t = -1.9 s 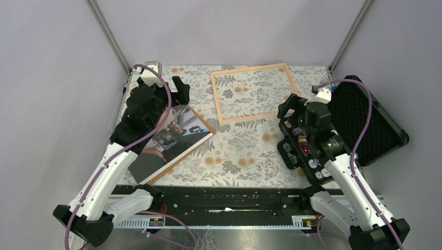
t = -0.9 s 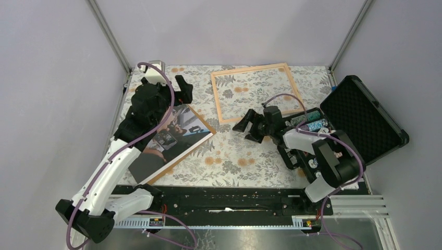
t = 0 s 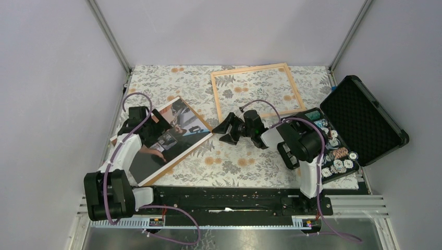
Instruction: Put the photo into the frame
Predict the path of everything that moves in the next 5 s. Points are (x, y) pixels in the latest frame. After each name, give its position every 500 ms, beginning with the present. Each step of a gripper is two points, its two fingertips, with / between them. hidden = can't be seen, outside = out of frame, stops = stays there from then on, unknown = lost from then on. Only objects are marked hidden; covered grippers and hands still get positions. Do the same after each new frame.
clear glazing sheet: (162, 140) (162, 140) (162, 140) (162, 140) (162, 140) (162, 140) (162, 140) (162, 140) (162, 139) (164, 138) (178, 125)
robot's left gripper: (157, 140)/(171, 127) (162, 149)/(175, 135) (162, 149)/(175, 135) (165, 146)/(177, 133) (172, 136)/(185, 125) (182, 137)/(194, 127) (184, 147)/(195, 136) (185, 146)/(195, 134) (185, 143)/(195, 133) (184, 115)/(196, 107) (182, 89)/(193, 82)
robot's right gripper: (212, 131)/(219, 139) (207, 133)/(212, 139) (205, 132)/(209, 136) (202, 131)/(202, 131) (210, 131)/(210, 131) (237, 127)/(237, 128) (233, 134)/(239, 141) (214, 141)/(218, 147) (208, 140)/(210, 144) (208, 139)/(208, 140) (215, 126)/(215, 126)

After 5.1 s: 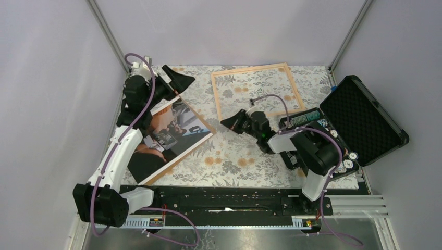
clear glazing sheet: (184, 120) (225, 100) (248, 92) (251, 91) (254, 93) stops
robot's left gripper: (183, 85)/(194, 77) (196, 74)/(211, 69) (187, 85)/(205, 83) (191, 89)/(210, 87) (193, 90)/(212, 88) (195, 90)/(214, 89) (196, 91)/(215, 90) (197, 91)/(216, 91) (198, 91)/(217, 91) (198, 93)/(217, 93) (200, 95)/(219, 95)
robot's right gripper: (222, 122)/(222, 122) (249, 105)/(249, 105) (259, 89)/(259, 89) (261, 90)/(261, 90) (263, 96)/(263, 96) (268, 96)/(268, 96) (270, 93)/(270, 93) (270, 94)/(270, 94) stops

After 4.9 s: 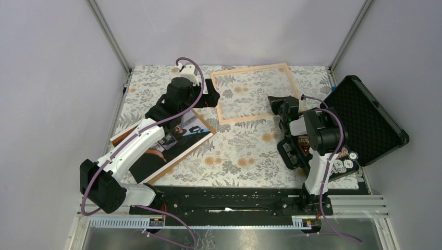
robot's right gripper: (270, 97)/(270, 97) (271, 96)/(271, 96) (267, 91)/(267, 92) (270, 96)/(270, 96) (269, 96)/(269, 96) (268, 96)/(268, 96) (268, 98)/(268, 98) (266, 97)/(266, 97) (262, 93)/(262, 97) (261, 93)/(261, 97) (257, 87)/(260, 99)

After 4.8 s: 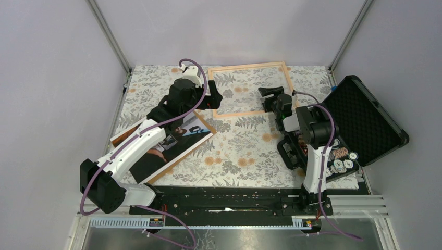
robot's left gripper: (202, 96)/(222, 97) (202, 95)/(221, 96) (202, 96)/(221, 97) (201, 95)/(221, 97) (200, 95)/(219, 96) (187, 96)/(208, 93) stops
robot's right gripper: (259, 88)/(261, 98) (254, 91)/(261, 105) (249, 109)/(262, 118) (256, 112)/(271, 120) (246, 93)/(261, 97) (207, 100)/(218, 103) (205, 105)/(213, 108) (203, 108)/(211, 111) (209, 111)/(217, 113) (204, 105)/(217, 108) (231, 89)/(245, 94)

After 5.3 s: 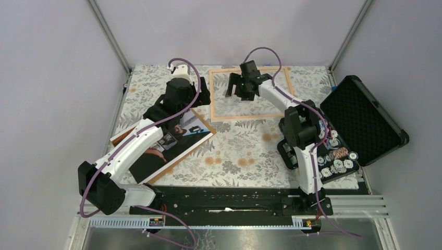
robot's right gripper: (226, 96)/(241, 99) (239, 101)/(254, 107) (260, 94)/(272, 104) (276, 93)/(288, 103) (272, 97)/(284, 107) (279, 91)/(292, 101) (290, 98)/(299, 105) (291, 88)/(306, 96) (251, 98)/(267, 102) (244, 109)/(257, 118) (220, 116)/(230, 124)

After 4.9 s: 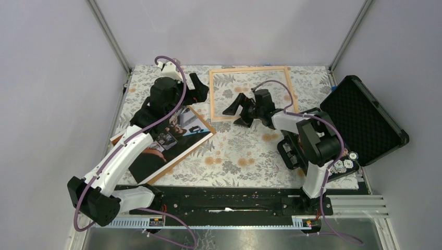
robot's left gripper: (188, 90)/(207, 87) (190, 94)/(210, 91) (160, 136)/(175, 125) (164, 147)/(176, 133) (166, 144)/(176, 130) (166, 144)/(176, 130) (167, 143)/(176, 128) (167, 143)/(176, 128) (168, 142)/(177, 128) (165, 139)/(177, 126) (165, 120)/(179, 110)
robot's right gripper: (223, 113)/(234, 122) (215, 119)/(223, 127) (213, 127)/(220, 133) (209, 133)/(215, 136) (207, 129)/(213, 132) (205, 129)/(212, 132) (201, 132)/(207, 136) (195, 129)/(202, 135) (196, 132)/(200, 136) (197, 134)/(198, 135) (196, 128)/(196, 128)

